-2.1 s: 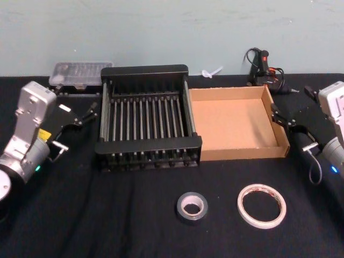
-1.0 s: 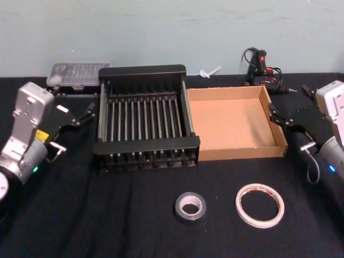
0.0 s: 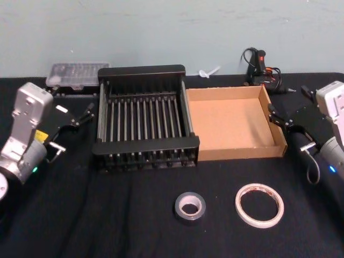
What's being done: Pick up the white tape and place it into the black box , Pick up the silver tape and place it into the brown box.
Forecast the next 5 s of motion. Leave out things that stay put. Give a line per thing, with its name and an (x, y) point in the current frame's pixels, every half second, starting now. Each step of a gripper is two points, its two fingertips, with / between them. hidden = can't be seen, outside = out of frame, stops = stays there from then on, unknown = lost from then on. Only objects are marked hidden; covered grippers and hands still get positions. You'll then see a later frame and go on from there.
robot's right gripper: (273, 105)/(304, 89) (266, 117)/(296, 101) (259, 140)/(289, 123) (260, 172)/(289, 154) (263, 191)/(292, 174) (263, 197)/(290, 181) (260, 198)/(287, 181) (259, 195)/(286, 178) (257, 197)/(284, 180) stops

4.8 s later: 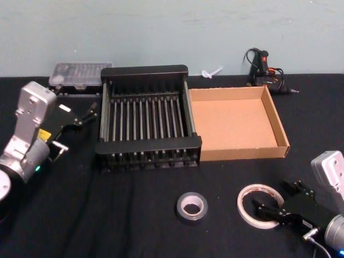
white tape roll: (261, 206) (259, 207) (258, 207) (257, 207) (259, 189) (260, 171) (257, 146) (243, 122) (216, 98) (185, 90) (163, 94)
robot's right gripper: (256, 199)/(283, 182) (258, 197)/(280, 183) (265, 193)/(274, 188) (269, 192)/(272, 190) (273, 180)/(276, 178) (275, 157)/(278, 155) (272, 129)/(275, 127) (257, 106)/(260, 104) (228, 82)/(230, 79) (194, 69)/(196, 67) (167, 77)/(169, 74)

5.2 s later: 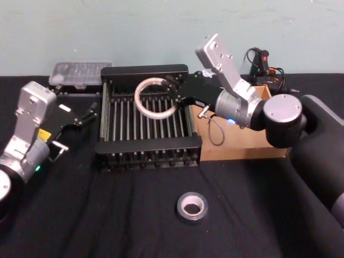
white tape roll: (156, 98) (156, 101) (156, 112) (157, 123) stops
robot's right gripper: (164, 82)/(166, 80) (163, 85)/(165, 83) (158, 88)/(167, 78) (153, 93)/(172, 73) (153, 94)/(173, 72) (175, 100)/(196, 78) (200, 120)/(222, 98) (207, 148)/(228, 125) (199, 179)/(218, 154) (194, 198)/(212, 172) (192, 199)/(209, 174)

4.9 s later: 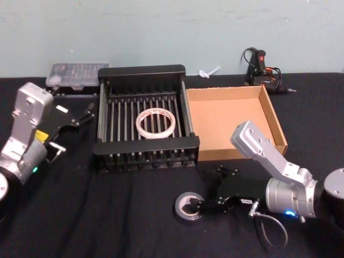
silver tape roll: (191, 208) (191, 208) (191, 208) (191, 207) (192, 204) (193, 201) (197, 196) (211, 173) (225, 140) (232, 112) (228, 98)
robot's right gripper: (192, 200)/(209, 174) (188, 198)/(204, 173) (186, 200)/(203, 175) (187, 199)/(202, 176) (191, 192)/(198, 181) (194, 189)/(197, 184) (195, 186)/(198, 181) (212, 161)/(215, 157) (230, 126)/(233, 122) (240, 97)/(245, 94) (234, 89)/(238, 87)

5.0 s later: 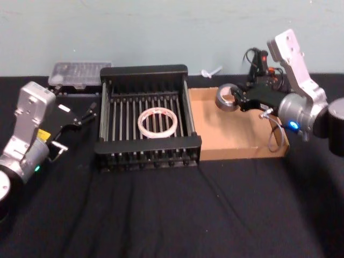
silver tape roll: (228, 98) (223, 106) (222, 115) stops
robot's right gripper: (234, 89)/(238, 87) (229, 98)/(233, 96) (227, 99)/(234, 95) (221, 102)/(239, 92) (218, 103)/(242, 91) (220, 101)/(244, 89) (237, 101)/(263, 88) (253, 102)/(283, 88) (261, 102)/(292, 87) stops

